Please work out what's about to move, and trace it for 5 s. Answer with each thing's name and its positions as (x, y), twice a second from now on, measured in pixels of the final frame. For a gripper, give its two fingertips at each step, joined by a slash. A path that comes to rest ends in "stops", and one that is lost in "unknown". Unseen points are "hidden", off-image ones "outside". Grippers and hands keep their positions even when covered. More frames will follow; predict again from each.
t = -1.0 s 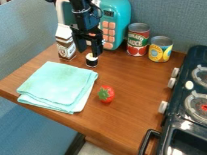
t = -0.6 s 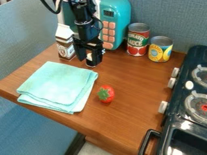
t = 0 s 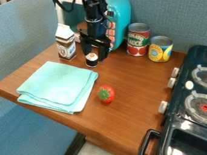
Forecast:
toy sushi roll: (92, 60) (92, 60) (92, 60) (93, 60) (93, 61) (91, 60) (102, 63) (117, 70) (130, 91) (135, 105) (134, 109)
black robot gripper: (87, 55)/(101, 61) (85, 53)/(100, 59) (86, 53)/(101, 60) (86, 58)/(100, 64) (85, 61)/(99, 67) (85, 62)/(96, 67) (97, 65)/(107, 70) (111, 72)/(121, 78) (125, 94)/(134, 102) (130, 107)/(138, 115) (129, 111)/(137, 121)

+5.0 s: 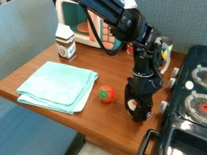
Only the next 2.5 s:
toy sushi roll: (134, 109) (138, 114) stops
black robot gripper: (129, 111)/(137, 121) (125, 96)/(137, 112) (106, 56)/(122, 67) (76, 33)/(93, 38) (64, 32)/(80, 35) (59, 33)/(75, 37)

